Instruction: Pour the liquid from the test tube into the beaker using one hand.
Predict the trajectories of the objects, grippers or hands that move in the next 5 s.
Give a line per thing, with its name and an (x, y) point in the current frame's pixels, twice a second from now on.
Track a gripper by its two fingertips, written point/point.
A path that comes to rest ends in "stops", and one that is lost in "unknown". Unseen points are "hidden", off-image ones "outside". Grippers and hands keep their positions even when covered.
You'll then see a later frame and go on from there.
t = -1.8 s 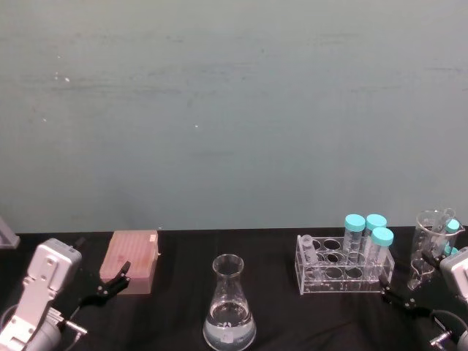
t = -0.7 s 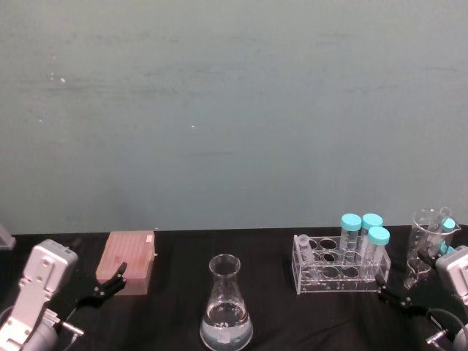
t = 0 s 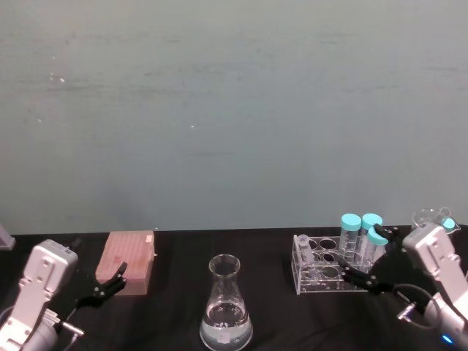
right gripper: (341, 260)/(377, 227) (325, 256)/(357, 223) (309, 252)/(337, 219) (300, 257)/(328, 223) (293, 260)/(319, 227) (290, 260)/(316, 227) (291, 262)/(317, 228) (289, 263)/(315, 231) (289, 264)/(315, 232) (291, 261)/(313, 235) (297, 255)/(313, 242)

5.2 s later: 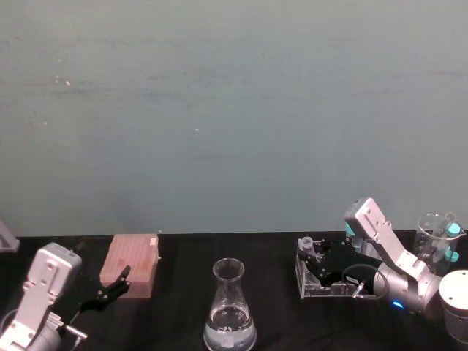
clear uncapped test tube: (312, 261) (311, 254) (313, 231) (310, 215) (306, 203) (290, 203) (270, 212) (261, 222) (256, 224) (251, 227) (247, 228)
right gripper: (299, 253)/(313, 244) (298, 244)/(313, 236) (300, 221)/(315, 214) (295, 207)/(310, 199) (288, 195)/(303, 186) (268, 199)/(279, 187) (247, 212)/(256, 198) (240, 223)/(246, 209) (237, 228)/(240, 214) (235, 234)/(235, 220) (233, 236)/(232, 222)

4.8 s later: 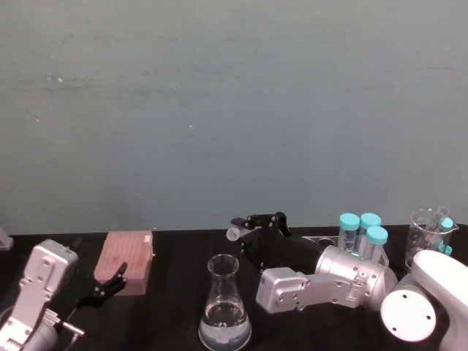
clear uncapped test tube: (249, 227) (246, 228) (246, 228) (247, 228) (250, 229) (251, 230) (251, 229) (250, 228) (250, 227) (250, 226) (261, 222)
right gripper: (234, 235)/(233, 222) (233, 237)/(230, 224) (233, 237)/(231, 225) (234, 238)/(231, 226) (238, 238)/(235, 228) (239, 239)/(236, 230) (238, 239)/(235, 230) (238, 238)/(234, 230) (238, 238)/(234, 230) (239, 237)/(233, 229) (247, 229)/(245, 217)

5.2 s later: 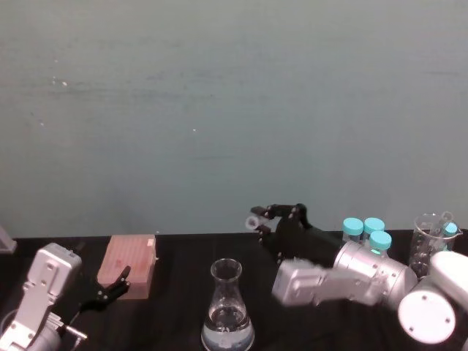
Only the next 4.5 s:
clear uncapped test tube: (268, 219) (282, 225) (297, 230) (312, 235) (310, 239) (309, 243) (309, 248) (309, 249) (309, 250) (309, 255)
right gripper: (253, 224)/(252, 210) (268, 225)/(273, 213) (283, 225)/(293, 216) (298, 226)/(314, 219) (296, 230)/(313, 223) (295, 234)/(311, 228) (295, 239)/(311, 232) (296, 241)/(312, 233) (294, 240)/(309, 228) (290, 241)/(306, 223)

